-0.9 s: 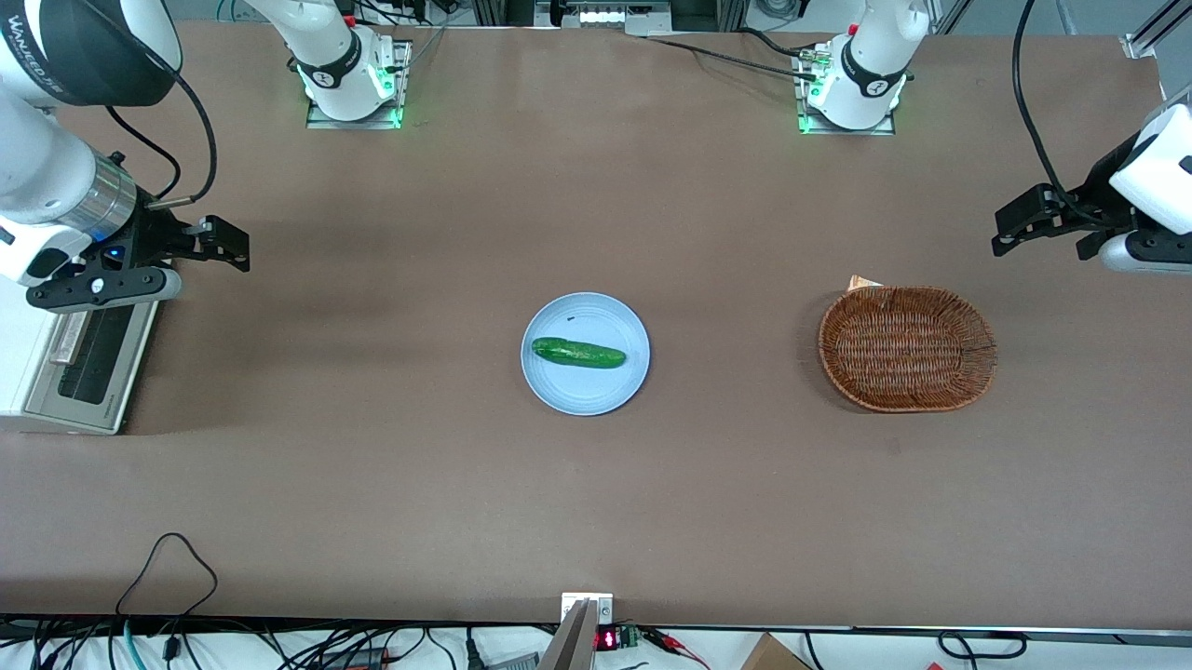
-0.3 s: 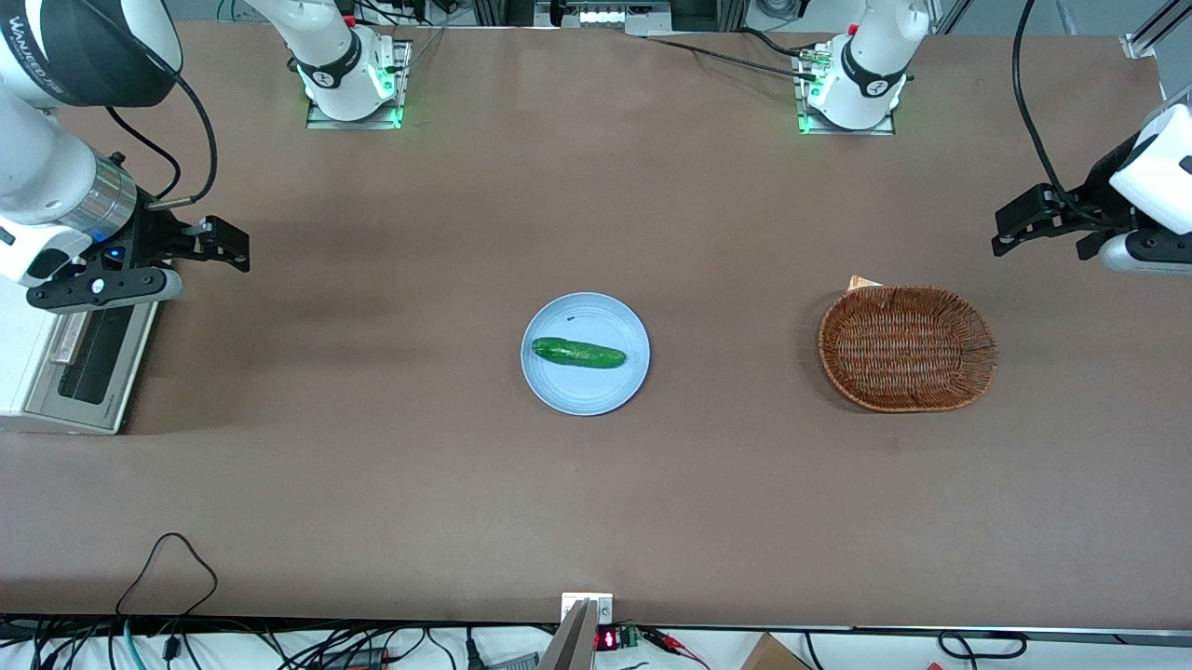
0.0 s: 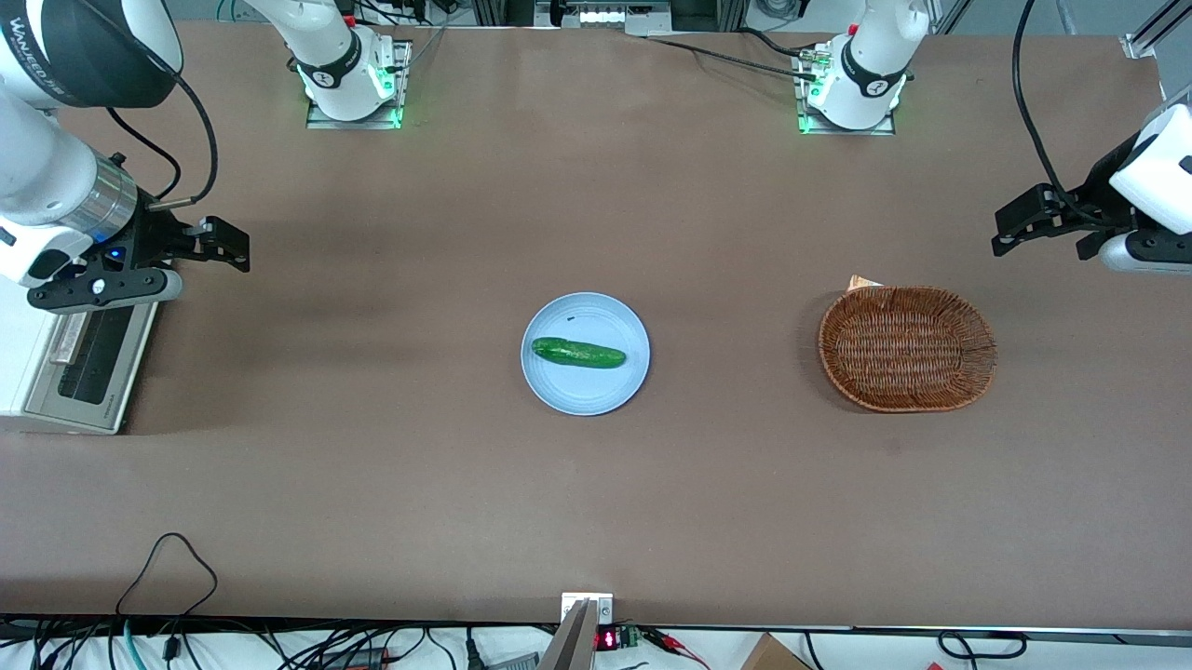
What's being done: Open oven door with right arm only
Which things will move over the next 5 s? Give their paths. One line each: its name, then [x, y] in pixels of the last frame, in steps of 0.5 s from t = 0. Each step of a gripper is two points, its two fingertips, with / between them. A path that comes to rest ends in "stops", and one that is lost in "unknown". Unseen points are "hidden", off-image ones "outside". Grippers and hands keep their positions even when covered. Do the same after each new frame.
left gripper: [248, 236]/[248, 270] [243, 240]/[243, 273] [230, 239]/[230, 274] [206, 256]/[204, 285] [166, 284]/[162, 305] [103, 316]/[97, 334] [77, 323]/[71, 342] [73, 328]/[68, 346] [81, 328]/[75, 346] [90, 328]/[84, 346] [117, 329]/[112, 348]

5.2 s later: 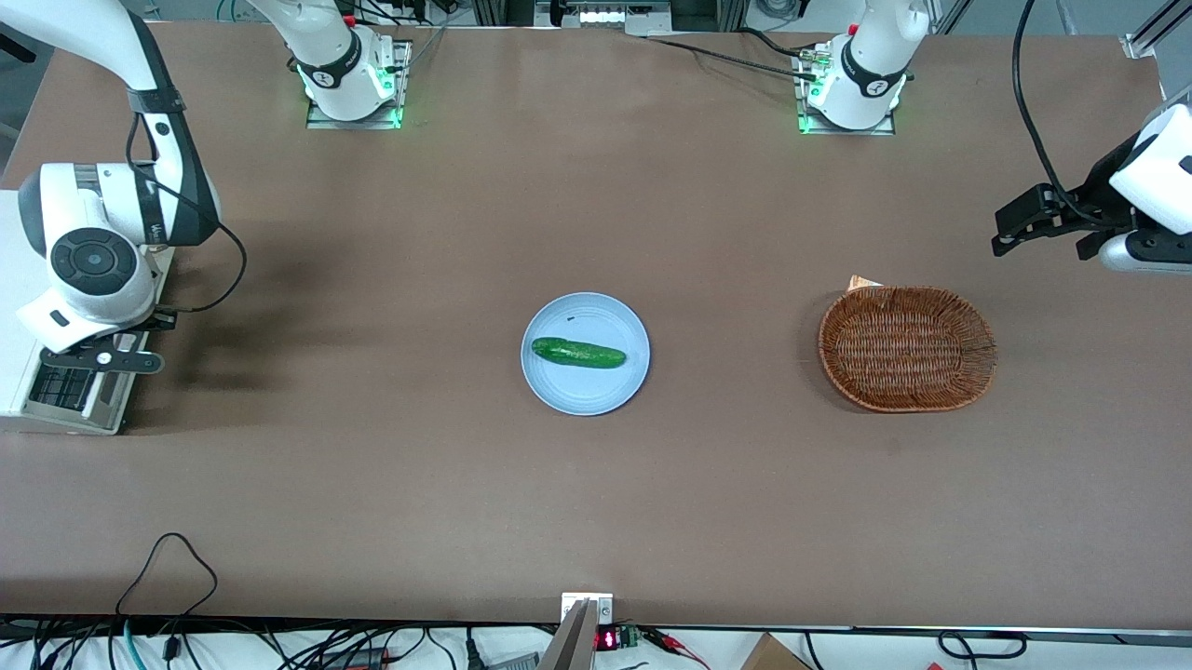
silver oven door with glass window: [119, 341] [140, 342] [164, 348] [171, 350] [175, 352] stops
left gripper: [127, 329]/[121, 348] [162, 335]/[156, 354] [195, 342]/[190, 361] [206, 346]/[201, 365] [214, 350]/[208, 368] [220, 352]/[214, 370] [223, 353]/[218, 371] [227, 353]/[221, 372] [232, 348]/[226, 368] [237, 341]/[231, 362] [243, 335]/[235, 357]

